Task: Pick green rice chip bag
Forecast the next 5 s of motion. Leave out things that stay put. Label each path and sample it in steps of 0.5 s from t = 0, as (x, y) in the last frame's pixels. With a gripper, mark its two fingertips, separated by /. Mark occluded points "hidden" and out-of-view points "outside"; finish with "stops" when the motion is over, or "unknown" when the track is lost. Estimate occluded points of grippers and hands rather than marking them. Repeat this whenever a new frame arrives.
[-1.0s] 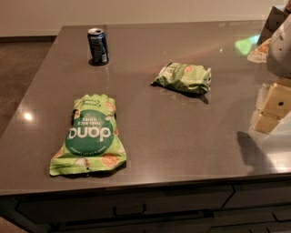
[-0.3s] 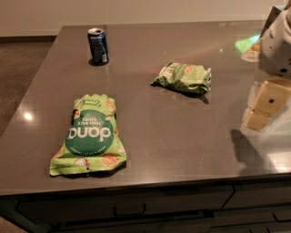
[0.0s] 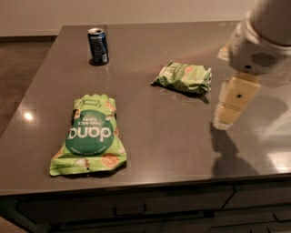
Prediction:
green rice chip bag: (90, 135) (90, 135) (90, 135) (90, 135) (90, 135) (90, 135) (90, 135) (90, 135) (90, 134) (92, 121) (94, 107)
robot gripper: (220, 128)/(219, 56) (172, 124)/(184, 60) (143, 124)/(160, 62) (113, 129)/(142, 71) (83, 134)/(125, 80) (64, 138)/(114, 87) (66, 139)/(115, 92) (70, 140)/(113, 97) (73, 139)/(110, 100) (78, 124)/(107, 91) (84, 108)/(103, 82)

